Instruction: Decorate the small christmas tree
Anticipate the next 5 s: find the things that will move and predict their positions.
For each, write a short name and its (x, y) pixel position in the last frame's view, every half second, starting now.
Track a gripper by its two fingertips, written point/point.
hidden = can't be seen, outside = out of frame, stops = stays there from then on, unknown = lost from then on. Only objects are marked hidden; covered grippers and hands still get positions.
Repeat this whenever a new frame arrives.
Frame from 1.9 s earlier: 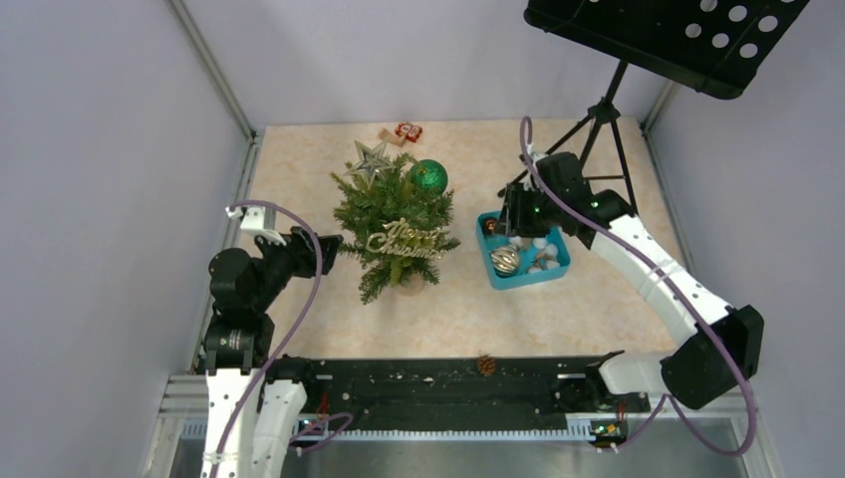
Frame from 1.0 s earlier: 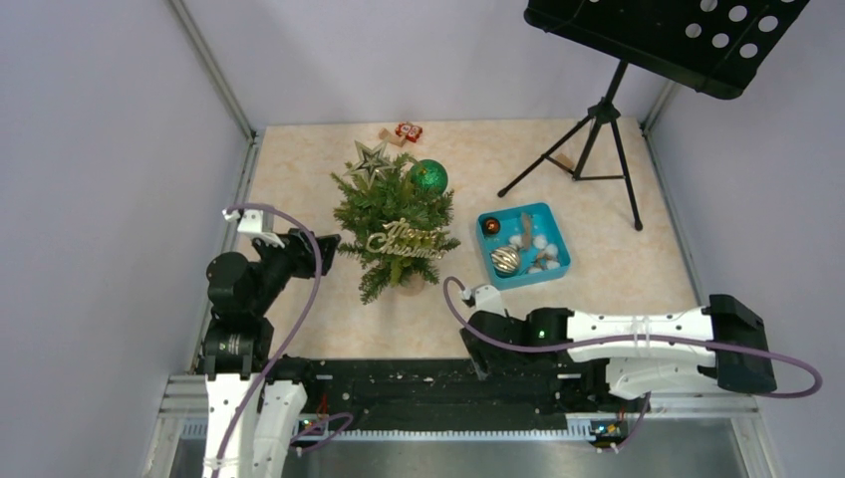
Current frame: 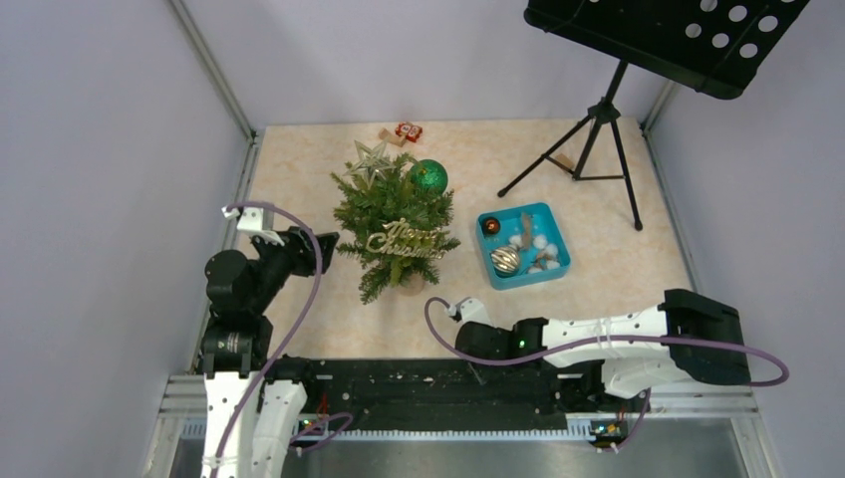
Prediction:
brown pine cone: hidden hidden (489, 260) (471, 216) (475, 238) (474, 241) (471, 245) (470, 248) stops
robot's right gripper: (477, 368)/(485, 362) (481, 356)/(490, 350) (505, 251)/(514, 248) (470, 212)/(475, 202) (482, 250)/(486, 243) (477, 246)/(483, 238) (473, 252)/(478, 244) (473, 255)/(478, 248) stops

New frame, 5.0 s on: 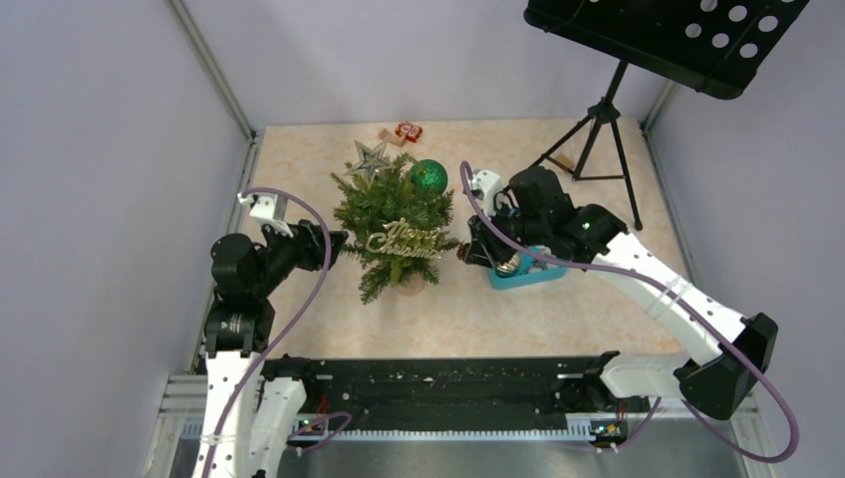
brown pine cone: (466, 252) (472, 245) (476, 201) (474, 187) (466, 197) (463, 202) (463, 203) (466, 204) (441, 186) (420, 201) (419, 202)
robot's left gripper: (322, 226)/(346, 230) (322, 226)/(346, 230) (326, 209)/(350, 223) (328, 192)/(350, 209) (333, 197)/(353, 214) stops
robot's right gripper: (467, 258)/(473, 251) (479, 261)/(486, 254) (487, 215)/(494, 206) (469, 171)/(475, 158) (463, 206)/(466, 194) (466, 210)/(469, 198) (462, 213)/(465, 202) (469, 209)/(473, 197) (439, 196)/(443, 184) (423, 209)/(426, 197) (422, 208)/(426, 195)

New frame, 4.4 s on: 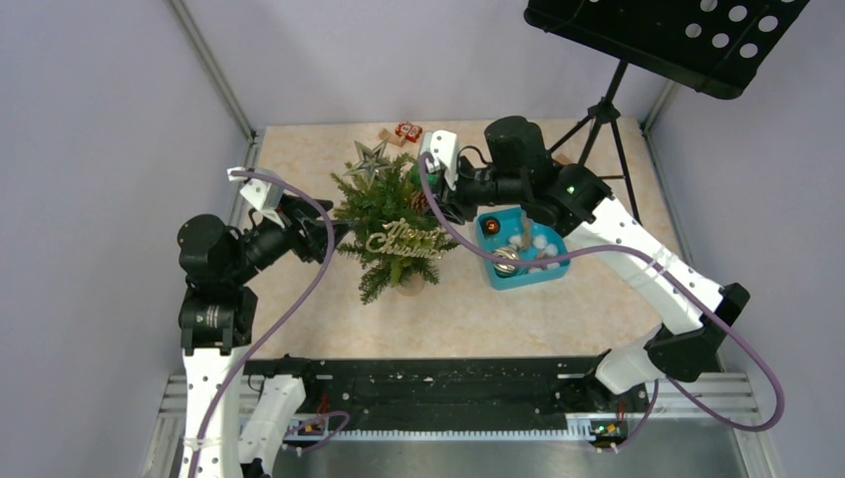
robot's left gripper: (333, 201)/(354, 217) (333, 201)/(354, 217) (334, 201)/(354, 218) (334, 201)/(354, 218) (333, 201)/(353, 218) (332, 201)/(353, 219) (326, 207)/(349, 221) (312, 221)/(336, 223) stops
robot's right gripper: (424, 210)/(426, 198) (423, 207)/(427, 194) (420, 211)/(425, 194) (419, 214)/(425, 192) (418, 212)/(425, 188) (417, 208)/(426, 181) (479, 138)/(513, 122) (543, 217)/(551, 217) (538, 232)/(550, 232) (542, 242)/(545, 242) (548, 229)/(548, 229)

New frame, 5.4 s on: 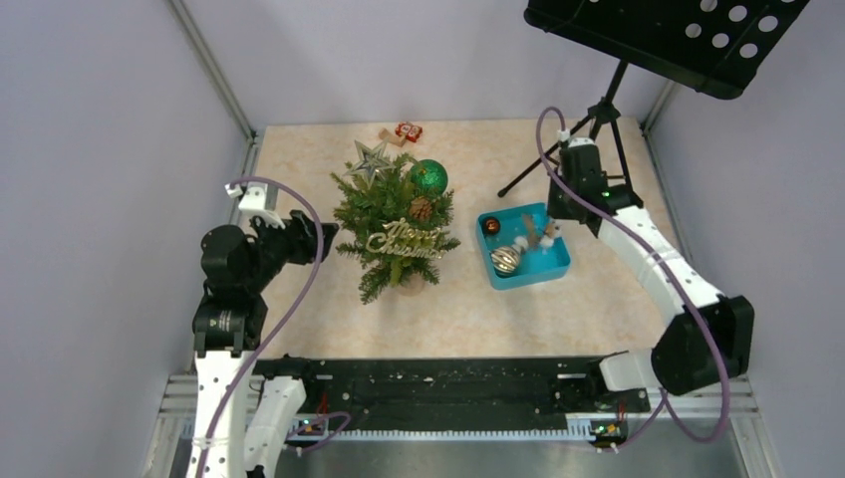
white cotton sprig: (545, 232) (534, 181) (526, 150) (479, 139) (438, 145) (430, 148) (428, 154) (397, 179) (380, 196) (381, 199) (372, 206)
robot's left gripper: (311, 220)/(336, 222) (312, 205)/(339, 217) (342, 186)/(363, 213) (358, 160)/(378, 191) (417, 152)/(429, 183) (426, 154)/(435, 178) (435, 163)/(435, 164) (399, 178)/(400, 180) (370, 192)/(371, 193) (383, 203)/(384, 204) (368, 195)/(384, 209)
robot's right gripper: (554, 208)/(554, 208) (544, 137)/(544, 137) (533, 125)/(533, 125) (481, 113)/(481, 113) (436, 127)/(436, 127) (431, 124)/(431, 124) (429, 126)/(429, 126) (419, 174)/(427, 148) (423, 176)/(432, 148) stops

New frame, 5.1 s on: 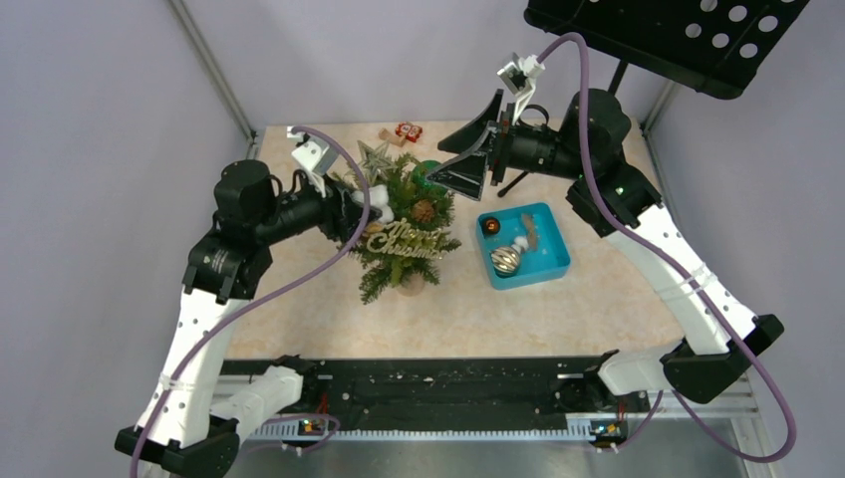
white cotton sprig: (370, 207) (369, 211) (368, 215) (367, 224) stops
tan burlap bow: (529, 231) (529, 231) (529, 231) (529, 231) (529, 231) (529, 231) (529, 231) (529, 231) (533, 226) (536, 217) (514, 207)
robot's left gripper: (365, 195)/(381, 209) (361, 195)/(382, 214) (355, 191)/(379, 215) (336, 187)/(364, 204) (328, 193)/(357, 201) (295, 182)/(329, 187) (281, 239)/(313, 230) (289, 256)/(317, 245) (286, 251)/(314, 241) (291, 244)/(318, 235) (295, 225)/(322, 222)
robot's right gripper: (425, 175)/(437, 148) (425, 176)/(436, 149) (425, 177)/(436, 150) (425, 178)/(435, 151) (424, 174)/(437, 149) (470, 152)/(498, 147) (506, 205)/(539, 206) (522, 227)/(539, 227) (531, 232)/(532, 232) (535, 219)/(535, 219) (514, 213)/(514, 213)

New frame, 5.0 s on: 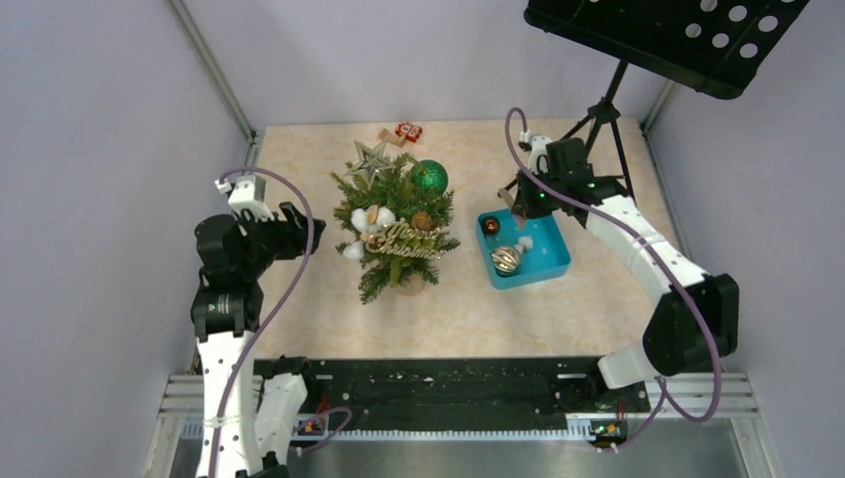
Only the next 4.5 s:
tan burlap bow: (512, 206) (470, 159) (411, 205) (389, 219) (389, 215) (388, 206) (368, 199) (334, 200) (329, 210) (322, 207)
robot's left gripper: (295, 222)/(322, 220) (315, 181)/(338, 201) (364, 182)/(372, 218) (383, 183)/(385, 212) (386, 207)/(386, 207) (383, 196)/(383, 196) (365, 185)/(365, 185) (311, 196)/(311, 196) stops
robot's right gripper: (513, 210)/(513, 210) (472, 164)/(472, 164) (407, 215)/(407, 215) (399, 226)/(399, 226) (398, 224)/(398, 224) (396, 214)/(395, 211) (398, 219)/(402, 188) (420, 223)/(425, 187) stops

